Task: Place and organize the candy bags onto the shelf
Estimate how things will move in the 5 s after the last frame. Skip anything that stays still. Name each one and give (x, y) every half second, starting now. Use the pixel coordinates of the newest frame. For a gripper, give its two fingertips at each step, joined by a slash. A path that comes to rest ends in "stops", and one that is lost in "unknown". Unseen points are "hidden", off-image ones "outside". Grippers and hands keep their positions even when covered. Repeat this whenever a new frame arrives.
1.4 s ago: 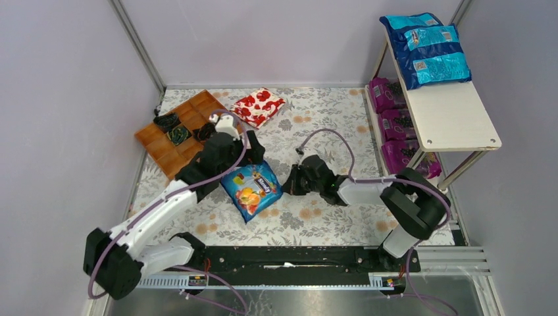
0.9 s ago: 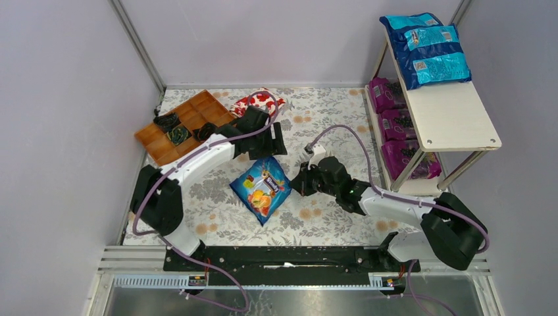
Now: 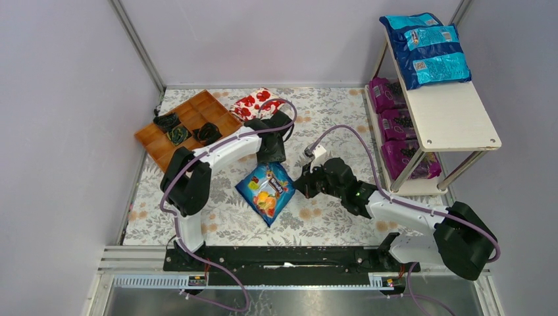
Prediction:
blue candy bag with fruit print: (266, 192) (268, 193) (269, 192) (270, 191) (269, 189) (270, 186) (270, 185) (271, 184) (298, 158) (381, 72) (468, 30)
robot's left gripper: (267, 163)/(278, 161) (273, 162)/(273, 162) (277, 161)/(277, 161) (278, 161)/(278, 161) (280, 158)/(280, 158) (279, 158)/(279, 158) (278, 156)/(278, 156) (267, 149)/(281, 147) (224, 121)/(248, 116) (238, 133)/(258, 131) (246, 137)/(264, 136)
robot's right gripper: (293, 184)/(293, 184) (290, 190)/(298, 186) (272, 177)/(290, 172) (266, 182)/(279, 181) (268, 180)/(272, 179) (273, 183)/(289, 182) (269, 179)/(280, 180) (275, 180)/(278, 180) (299, 171)/(301, 171) (362, 78)/(366, 77) (460, 42)/(466, 42)

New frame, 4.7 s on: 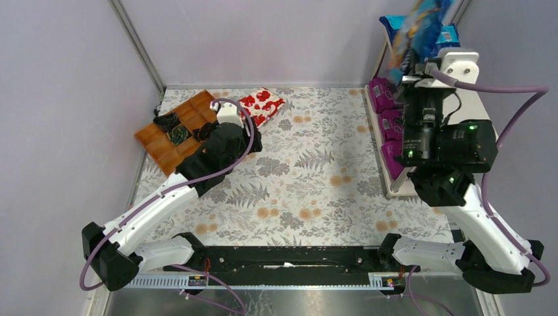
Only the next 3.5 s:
blue candy bag with fruit print: (419, 33) (493, 29) (485, 61) (459, 95) (457, 100) stops
robot's left gripper: (240, 135)/(260, 133) (249, 139)/(266, 138) (249, 140)/(266, 139) (254, 143)/(270, 143) (255, 144)/(271, 143) (256, 144)/(272, 143) (251, 143)/(274, 142) (248, 123)/(272, 123)
robot's right gripper: (415, 46)/(420, 46) (469, 44)/(474, 44) (462, 63)/(465, 63) (464, 88)/(467, 87) (450, 97)/(453, 95) (412, 105)/(446, 92) (386, 108)/(420, 102) (372, 158)/(398, 149)

